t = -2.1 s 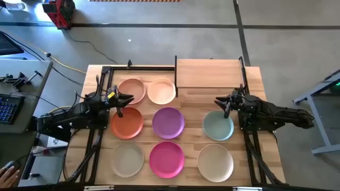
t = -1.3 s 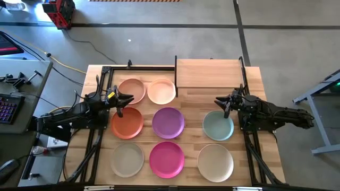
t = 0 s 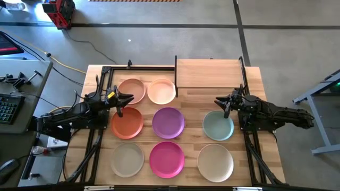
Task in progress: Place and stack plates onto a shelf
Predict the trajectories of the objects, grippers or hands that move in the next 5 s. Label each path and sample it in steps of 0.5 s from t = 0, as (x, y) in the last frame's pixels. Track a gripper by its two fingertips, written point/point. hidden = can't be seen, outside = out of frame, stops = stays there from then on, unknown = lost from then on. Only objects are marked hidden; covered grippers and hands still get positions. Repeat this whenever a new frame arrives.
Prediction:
light teal plate: (218, 126) (218, 126) (218, 126) (218, 126) (218, 126) (218, 126) (218, 126) (218, 126) (218, 126) (216, 124) (216, 114)
robot's left gripper: (134, 96)/(134, 98) (134, 96)/(134, 98) (130, 88)/(130, 89) (119, 76)/(119, 77) (125, 69)/(125, 70) (133, 78)/(134, 79) stops
robot's right gripper: (214, 101)/(216, 98) (214, 101)/(215, 98) (214, 101)/(215, 98) (220, 90)/(221, 88) (223, 86)/(224, 84) (207, 109)/(210, 108) (205, 122)/(208, 121) (202, 129)/(206, 127) (202, 131)/(204, 130) (204, 133)/(204, 133) (207, 123)/(207, 123)

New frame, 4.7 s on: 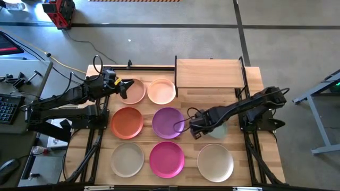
light teal plate: (215, 123) (217, 107) (214, 81) (222, 73) (226, 71) stops
robot's left gripper: (133, 80)/(134, 81) (133, 80)/(134, 81) (133, 80)/(134, 81) (133, 80)/(134, 81) (133, 80)/(134, 81) (133, 80)/(134, 81) (141, 83)/(142, 85) (150, 89)/(151, 91) (153, 98)/(153, 100) (153, 100)/(153, 103) (154, 101)/(153, 103)
robot's right gripper: (204, 129)/(204, 129) (208, 114)/(208, 114) (208, 91)/(208, 91) (219, 79)/(219, 79) (220, 82)/(220, 82) (219, 83)/(220, 83) (217, 82)/(218, 80) (208, 78)/(210, 76) (207, 81)/(208, 79) stops

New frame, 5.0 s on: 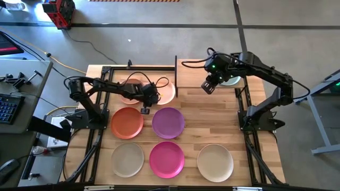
pale peach plate: (161, 91) (159, 89) (157, 73) (162, 69) (167, 67) (172, 69) (174, 68) (175, 69) (184, 66) (199, 60) (211, 61)
robot's left gripper: (154, 101)/(153, 103) (156, 101)/(156, 101) (156, 87)/(156, 87) (154, 77)/(154, 77) (163, 85)/(163, 85) (164, 85)/(164, 85) (167, 83)/(167, 83) (167, 82)/(167, 83) (164, 76)/(164, 80) (160, 73)/(160, 77) (158, 70)/(159, 75)
robot's right gripper: (207, 81)/(208, 79) (207, 81)/(208, 79) (204, 80)/(206, 78) (203, 79)/(206, 76) (193, 69)/(197, 65) (191, 69)/(195, 66) (191, 69)/(193, 68) (192, 68)/(192, 68) (195, 68)/(195, 68) (215, 61)/(215, 61) (226, 65)/(226, 65)

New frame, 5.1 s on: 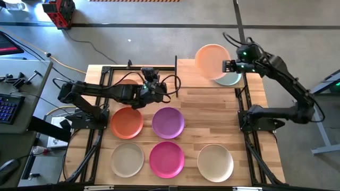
pale peach plate: (213, 62) (225, 63) (227, 64) (227, 66) (225, 69) (225, 70) (224, 71) (223, 71) stops
robot's right gripper: (227, 66)/(228, 66) (234, 73)/(234, 73) (235, 75)/(235, 75) (235, 76)/(236, 77) (235, 76)/(237, 77) (237, 77)/(238, 79) (234, 75)/(236, 78) (230, 79)/(234, 82) (231, 80)/(234, 84) (231, 77)/(234, 81) (230, 77)/(234, 80)

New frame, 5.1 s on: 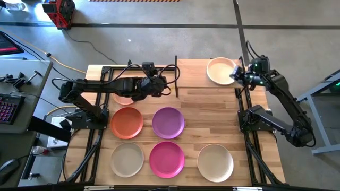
dusty pink plate: (126, 92) (126, 92) (126, 92) (126, 92) (126, 92) (125, 91) (127, 86) (137, 75) (146, 76) (149, 73) (151, 72)
robot's left gripper: (159, 69)/(160, 74) (141, 81)/(143, 85) (134, 93)/(137, 96) (135, 98)/(138, 101) (134, 99)/(137, 102) (135, 101)/(135, 101) (133, 98)/(133, 98) (134, 90)/(134, 90) (139, 89)/(139, 89) (138, 84)/(138, 84) (140, 84)/(140, 84)
robot's right gripper: (230, 76)/(234, 79) (223, 76)/(225, 77) (217, 79)/(218, 80) (216, 81)/(217, 81) (216, 81)/(217, 81) (216, 80)/(217, 81) (213, 78)/(214, 77) (197, 76)/(197, 75) (181, 71)/(183, 68) (168, 71)/(172, 68) (166, 70)/(170, 68)

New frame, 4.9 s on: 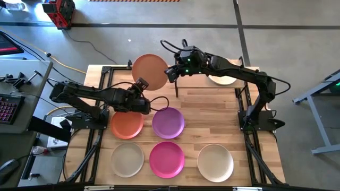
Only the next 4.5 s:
dusty pink plate: (150, 72) (153, 72) (158, 70) (164, 69) (177, 67) (196, 65) (215, 64) (222, 65) (222, 67) (222, 68)
robot's left gripper: (140, 84)/(140, 84) (144, 84)/(144, 84) (145, 84)/(145, 84) (146, 83)/(146, 87) (146, 86)/(147, 91) (145, 83)/(146, 88) (144, 80)/(146, 85) (143, 78)/(144, 82) stops
robot's right gripper: (165, 71)/(170, 68) (168, 70)/(170, 68) (169, 69)/(169, 69) (174, 67)/(174, 67) (202, 56)/(202, 56) (224, 59)/(224, 59) (231, 69)/(231, 69) (234, 72)/(234, 72) (234, 74)/(234, 74) (234, 73)/(236, 74)

